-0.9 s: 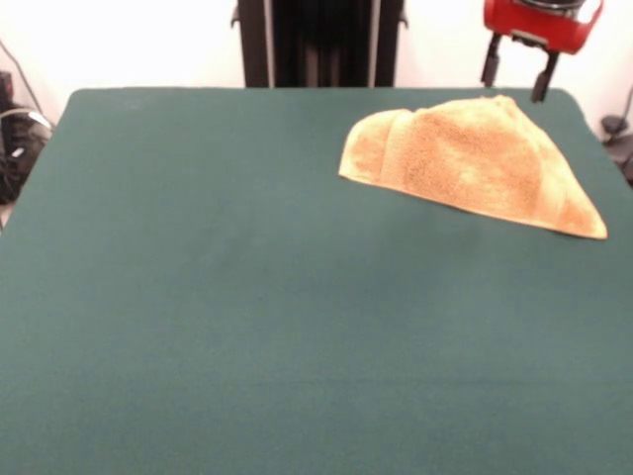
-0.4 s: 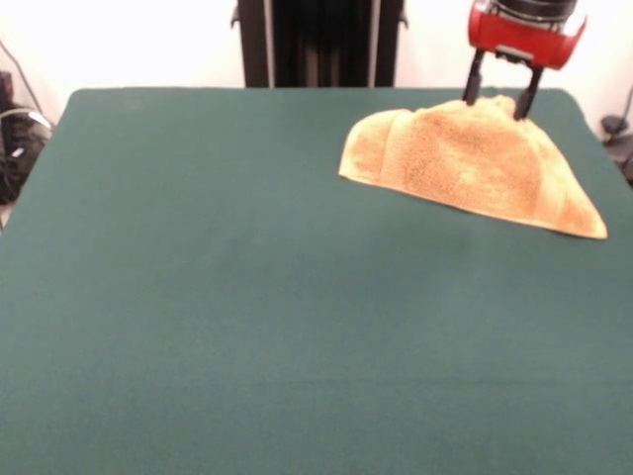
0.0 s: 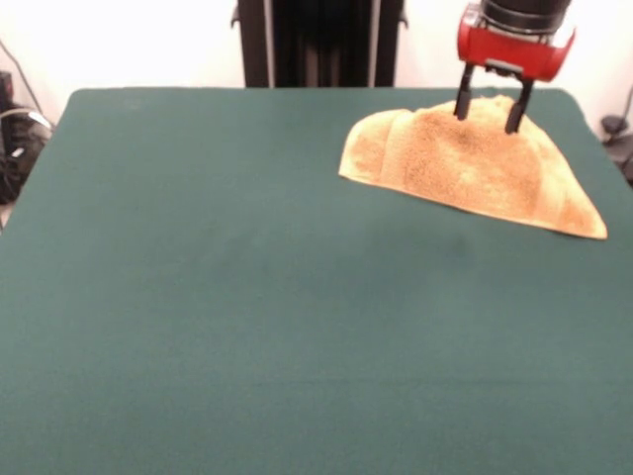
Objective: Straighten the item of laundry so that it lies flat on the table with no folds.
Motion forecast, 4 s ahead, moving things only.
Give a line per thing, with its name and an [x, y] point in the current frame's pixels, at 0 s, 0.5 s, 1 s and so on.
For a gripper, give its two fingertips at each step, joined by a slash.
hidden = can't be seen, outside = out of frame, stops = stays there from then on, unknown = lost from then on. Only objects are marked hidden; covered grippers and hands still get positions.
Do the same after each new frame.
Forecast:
gripper: [507, 130]/[469, 118] [504, 136]/[467, 125] [509, 145]/[471, 135] [511, 149]/[473, 140] [511, 161]/[474, 153] [504, 171]/[468, 162] [519, 174]/[482, 166] [530, 174]/[492, 167] [530, 164]/[492, 158]

